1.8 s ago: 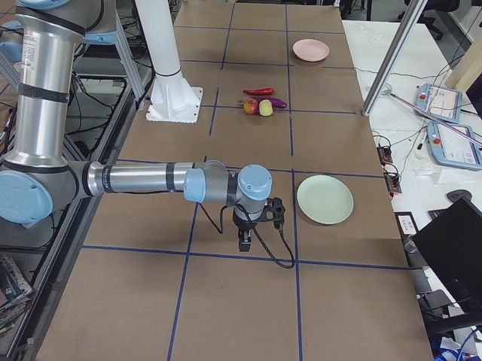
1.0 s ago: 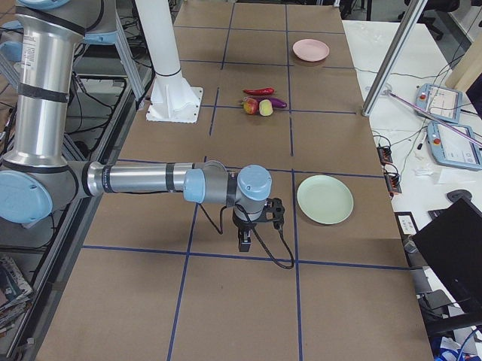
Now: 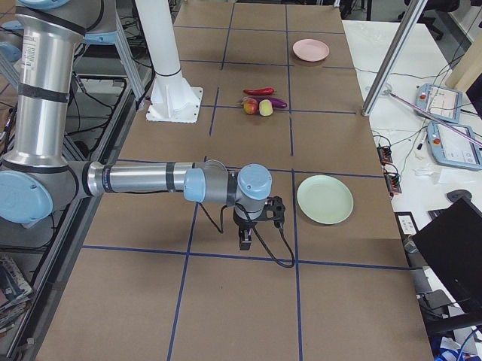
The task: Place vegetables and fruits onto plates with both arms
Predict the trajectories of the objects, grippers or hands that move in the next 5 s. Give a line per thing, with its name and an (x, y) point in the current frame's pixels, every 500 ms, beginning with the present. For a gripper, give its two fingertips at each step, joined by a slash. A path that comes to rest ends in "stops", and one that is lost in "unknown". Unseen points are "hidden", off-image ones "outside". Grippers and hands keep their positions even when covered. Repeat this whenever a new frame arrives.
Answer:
robot's right gripper: (241, 219)/(243, 244) (247, 211)/(250, 236) (258, 180)/(263, 202) (263, 138)/(264, 157) (258, 106)/(255, 122) (260, 91)/(253, 103) (256, 95)/(249, 106) (254, 99)/(247, 109) (253, 101)/(246, 111) (252, 103)/(247, 111) (246, 106)/(241, 114)

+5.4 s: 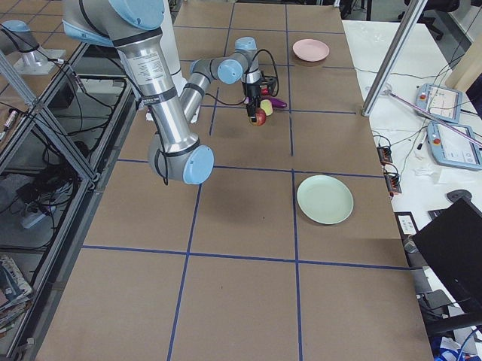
red-yellow pomegranate: (258, 117) (282, 138) (305, 159) (314, 176) (315, 191) (316, 206) stops
purple eggplant: (266, 102) (266, 102) (266, 102) (266, 102) (266, 102) (266, 102) (266, 102) (266, 102) (266, 102) (266, 102) (276, 89)
robot's left gripper: outside (264, 12)/(263, 14) (271, 34)/(269, 38) (273, 61)/(273, 67) (273, 73)/(272, 81) (275, 83)/(275, 91) (274, 87)/(274, 95) (264, 91)/(260, 98) (255, 96)/(251, 103) (253, 99)/(252, 103) (255, 86)/(254, 88)
robot's right gripper: (258, 113)/(255, 122) (282, 129)/(280, 138) (305, 151)/(305, 161) (319, 184)/(320, 196) (319, 196)/(320, 209) (319, 188)/(322, 205) (318, 186)/(320, 203) (317, 182)/(319, 200) (318, 151)/(318, 171) (308, 128)/(307, 148) (306, 130)/(304, 150)

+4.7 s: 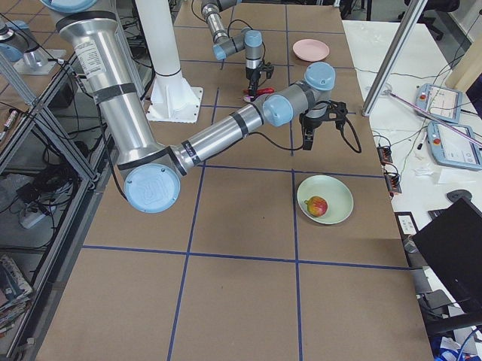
purple eggplant: (266, 102) (282, 81) (298, 61) (310, 48) stops
robot's left gripper: (254, 98)/(252, 101) (259, 76)/(259, 79) (280, 58)/(281, 61) (299, 48)/(300, 51) (299, 48)/(300, 51) (300, 41)/(302, 48) (302, 34)/(306, 39) (302, 33)/(307, 37) (301, 33)/(306, 37) (301, 34)/(306, 38) (289, 53)/(293, 58)
robot's right gripper: (307, 128)/(306, 148) (306, 129)/(304, 150) (295, 118)/(292, 138) (277, 100)/(272, 117) (268, 92)/(262, 107) (264, 93)/(259, 108) (261, 98)/(256, 110) (264, 95)/(260, 107) (262, 99)/(263, 110) (263, 102)/(265, 113) (267, 101)/(269, 111)

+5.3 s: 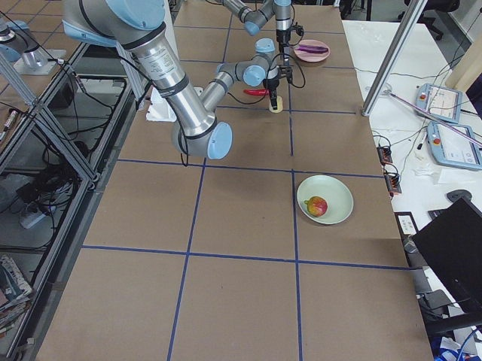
pale yellow peach: (276, 105) (303, 128) (321, 152) (331, 177) (336, 191) stops
red chili pepper: (259, 92) (259, 92) (259, 92) (259, 92) (259, 92) (266, 84) (277, 72) (295, 53) (308, 43) (309, 50) (309, 51)
robot's left gripper: (282, 61)/(285, 66) (275, 70)/(277, 75) (269, 78)/(270, 84) (263, 83)/(264, 91) (259, 88)/(259, 96) (259, 91)/(259, 95) (276, 75)/(277, 77) (299, 49)/(301, 51) (307, 42)/(308, 45) (307, 50)/(308, 52) (307, 46)/(309, 53)
robot's right gripper: (275, 100)/(276, 110) (300, 117)/(301, 128) (326, 154)/(328, 165) (335, 177)/(336, 192) (337, 169)/(338, 186) (319, 140)/(320, 159) (296, 120)/(295, 138) (283, 119)/(282, 138) (279, 116)/(277, 135) stops

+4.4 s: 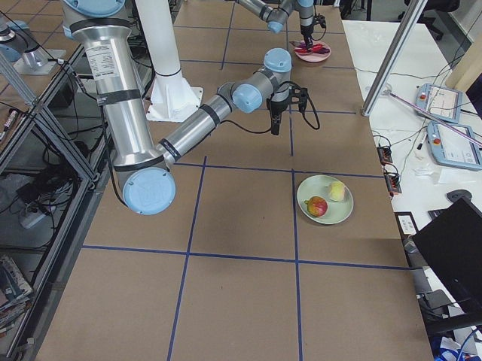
robot's left gripper: (307, 49)/(308, 52) (307, 48)/(309, 54) (311, 39)/(314, 46) (306, 22)/(306, 28) (298, 6)/(295, 12) outside/(284, 5) outside/(274, 0) outside outside stops
robot's right gripper: (278, 115)/(276, 134) (278, 115)/(276, 134) (278, 117)/(276, 136) (280, 139)/(278, 159) (274, 159)/(274, 180) (263, 172)/(265, 194) (251, 193)/(255, 217) (230, 221)/(232, 248) (221, 227)/(224, 255) stops

